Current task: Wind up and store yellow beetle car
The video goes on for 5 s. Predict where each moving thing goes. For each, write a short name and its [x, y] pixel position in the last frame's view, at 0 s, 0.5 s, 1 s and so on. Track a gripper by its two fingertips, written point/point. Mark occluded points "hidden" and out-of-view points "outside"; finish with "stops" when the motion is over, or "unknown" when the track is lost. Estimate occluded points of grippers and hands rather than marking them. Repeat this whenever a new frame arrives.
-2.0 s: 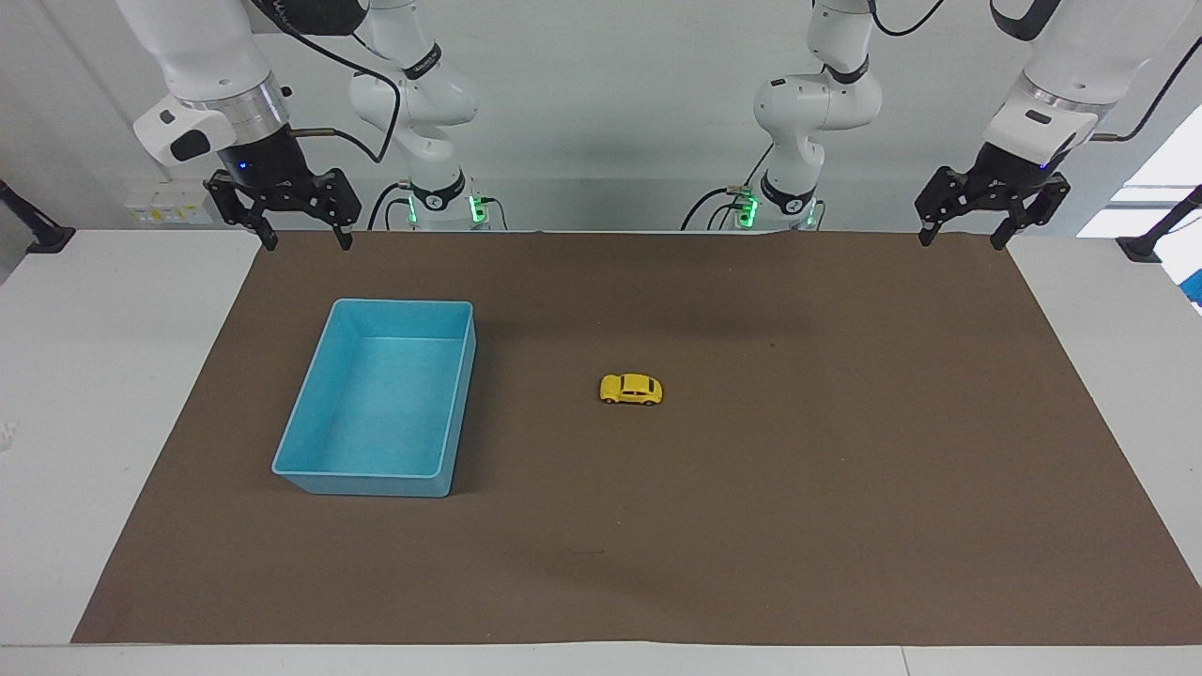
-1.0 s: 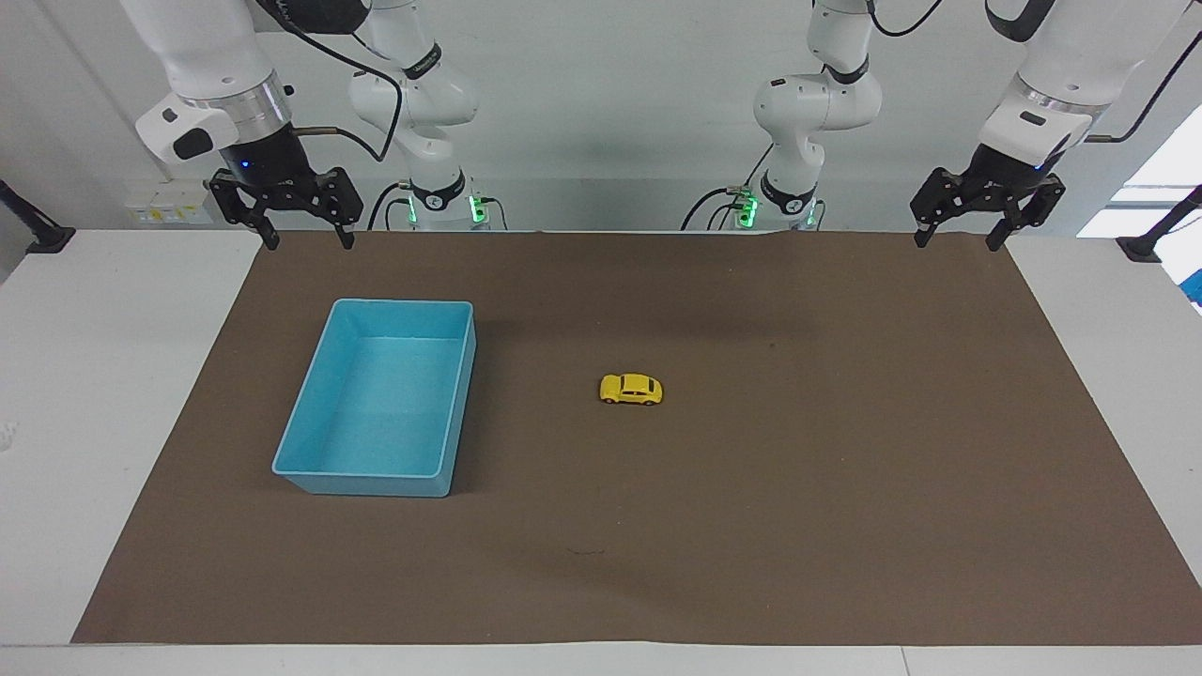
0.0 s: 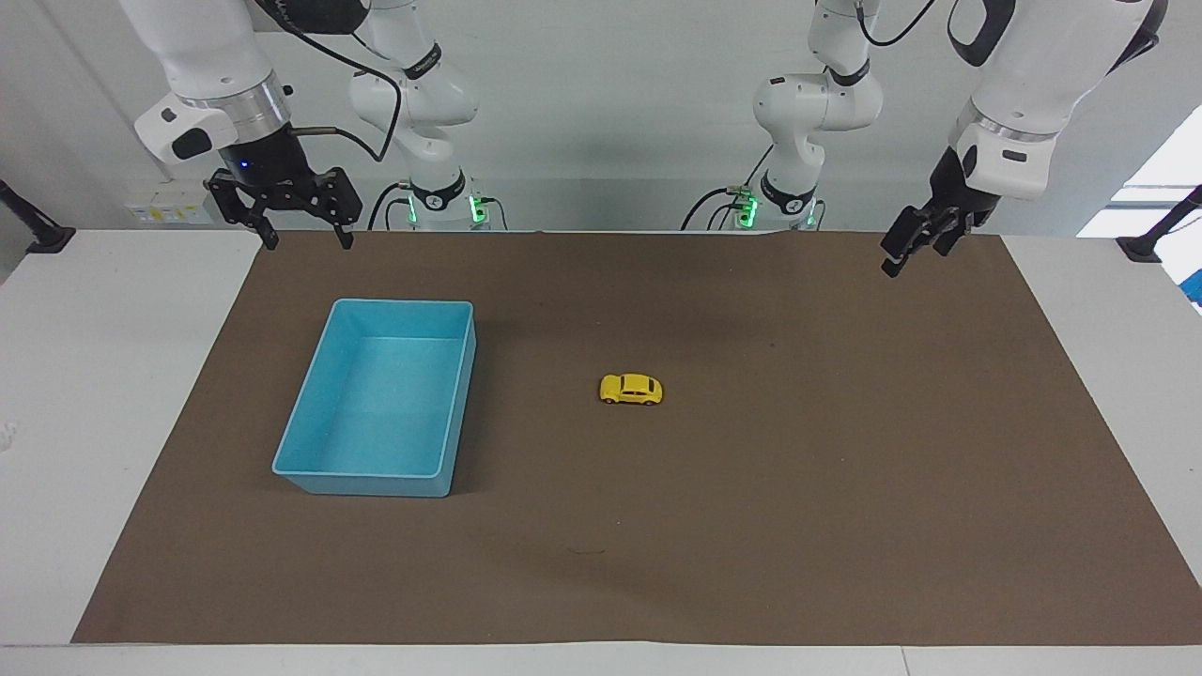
robot's left gripper: [893, 271]/[941, 252] [879, 290]/[900, 255] [869, 309]/[864, 265] [818, 319]/[812, 273] [759, 338]/[756, 291] [700, 377]/[695, 330] [655, 391]/[654, 346] [632, 403]/[633, 360] [633, 405]/[631, 362] [632, 401]/[631, 370] [633, 397]/[632, 377]

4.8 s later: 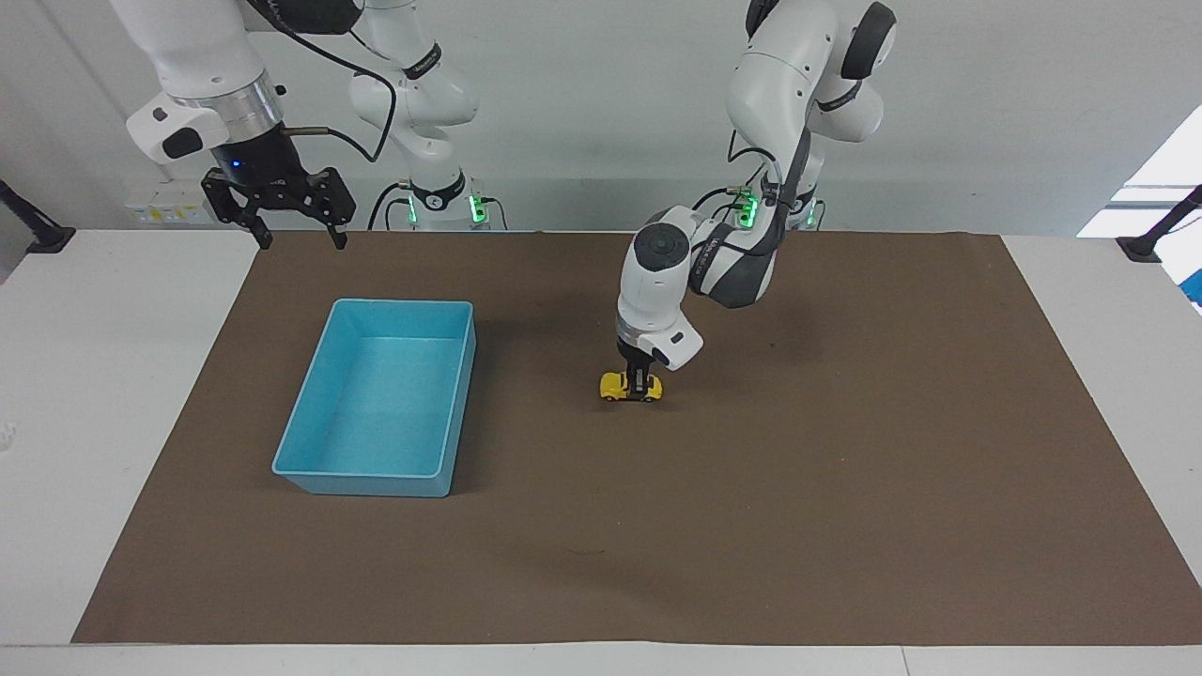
yellow beetle toy car: [631, 385] [633, 387] [664, 390] [694, 393] [701, 394] [608, 397] [503, 402] stops
robot's left gripper: [632, 397]/[631, 377] [636, 398]/[635, 377] [663, 400]/[660, 380] [699, 403]/[694, 382] [726, 417]/[719, 383] [742, 392]/[732, 345] [759, 401]/[750, 354] [834, 403]/[834, 357] [873, 388]/[902, 355] [900, 333]/[956, 323] [910, 276]/[973, 273]
robot's right gripper: [269, 243]/[339, 244] [268, 243]/[337, 244] [268, 243]/[337, 244] [267, 243]/[337, 244] [267, 243]/[337, 244] [267, 243]/[337, 244] [267, 243]/[337, 244] [268, 243]/[337, 244] [284, 241]/[355, 230] [302, 251]/[366, 219] [329, 254]/[382, 215]

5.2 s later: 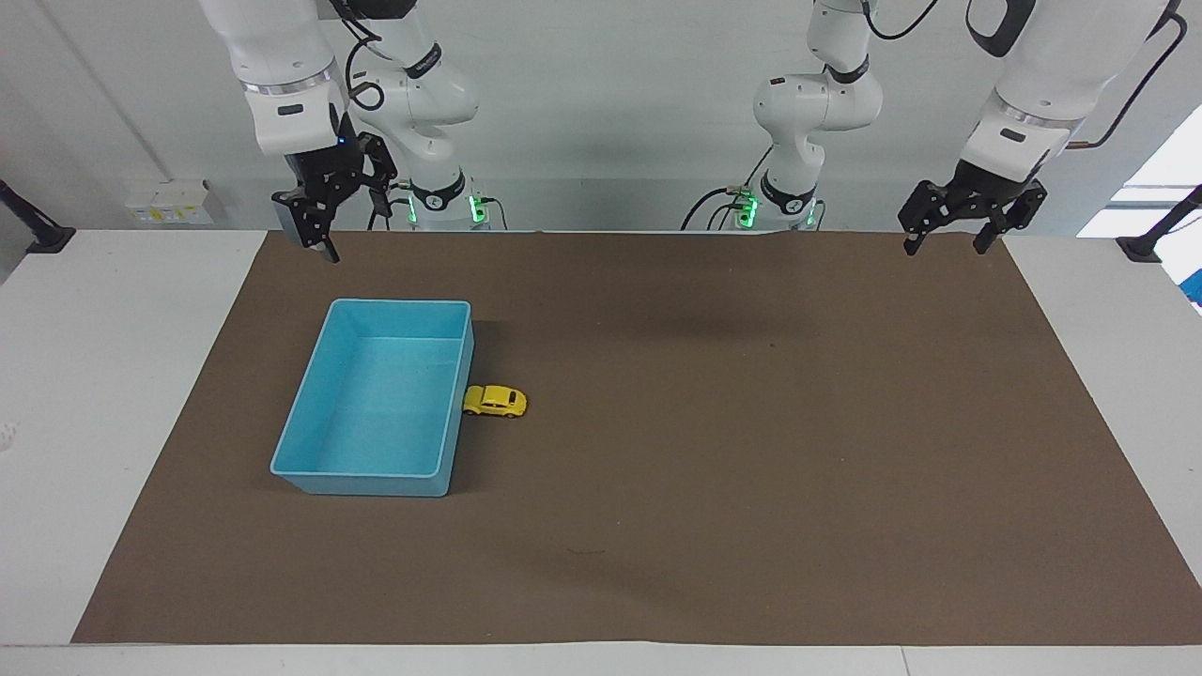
robot's left gripper: [913, 250]/[978, 248] [924, 231]/[989, 228] stops
robot's right gripper: [333, 257]/[382, 216] [382, 276]/[414, 231] [429, 332]/[446, 282] [463, 374]/[473, 324] [472, 396]/[478, 347] [479, 406]/[483, 358] [493, 418]/[496, 373] [502, 425]/[503, 380] [500, 425]/[502, 382] [502, 418]/[503, 394] [502, 419]/[503, 396]

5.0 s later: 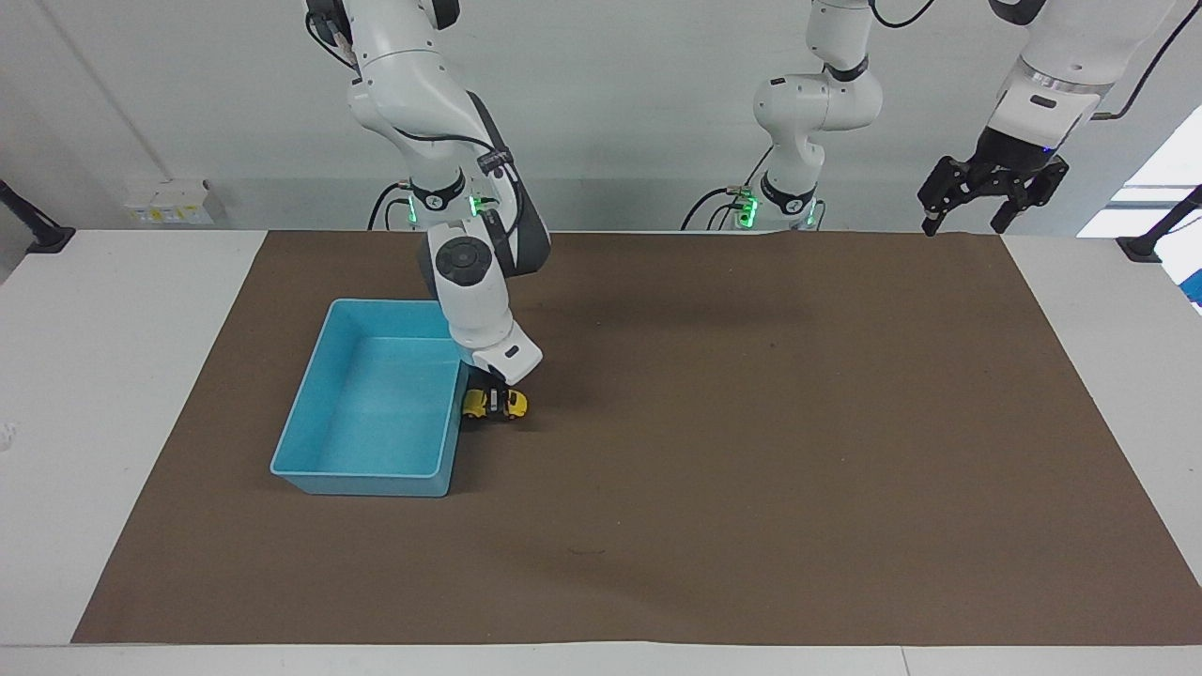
yellow beetle toy car: [494, 404] [498, 406] [501, 401] [475, 388] [432, 386] [389, 386] [390, 376] [391, 378] [396, 385] [399, 392] [400, 396]
robot's right gripper: [502, 419]/[503, 396] [505, 423]/[506, 399] [510, 419]/[511, 394] [500, 399]/[503, 374] [438, 403]/[443, 376] [394, 404]/[399, 377] [396, 389]/[402, 364] [396, 393]/[402, 368] [401, 400]/[407, 377] [405, 408]/[410, 385] [405, 412]/[412, 380]

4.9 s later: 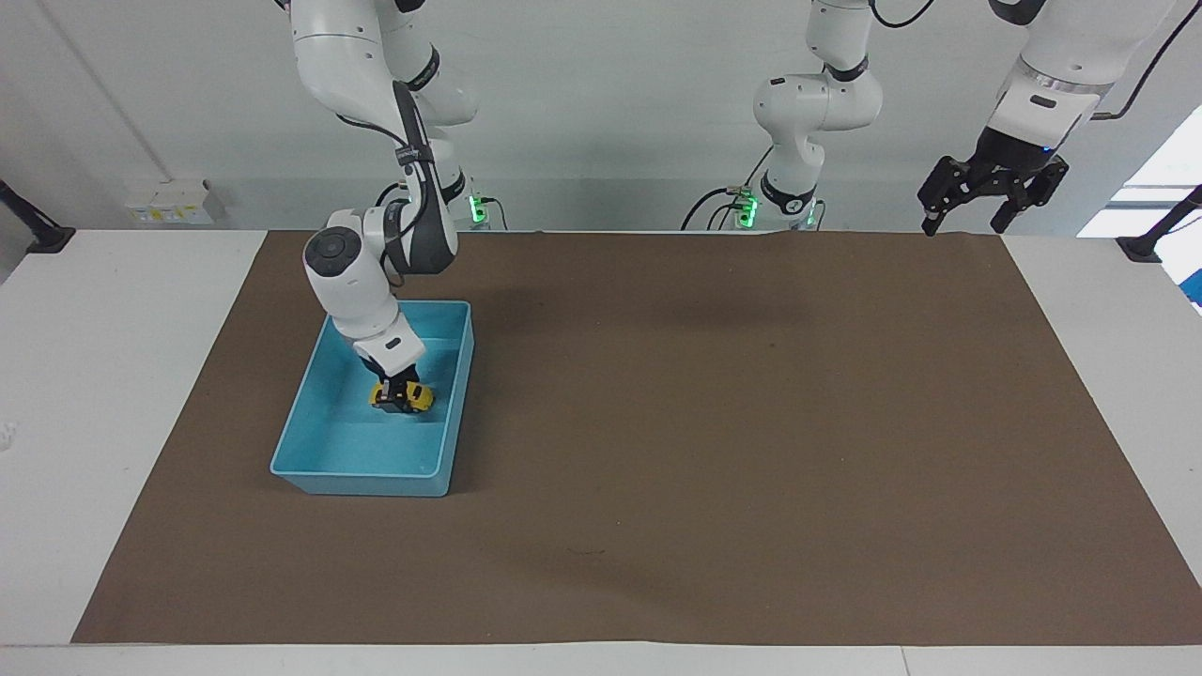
yellow beetle toy car: [402, 396] [387, 394] [366, 391] stops
robot's right gripper: [406, 410]/[412, 383] [402, 417]/[411, 374] [387, 411]/[398, 365] [378, 409]/[391, 362] [358, 381]/[380, 334] [332, 337]/[364, 293] [331, 308]/[385, 271] [315, 270]/[384, 246] [312, 236]/[384, 228] [304, 235]/[374, 232] [295, 235]/[365, 233]

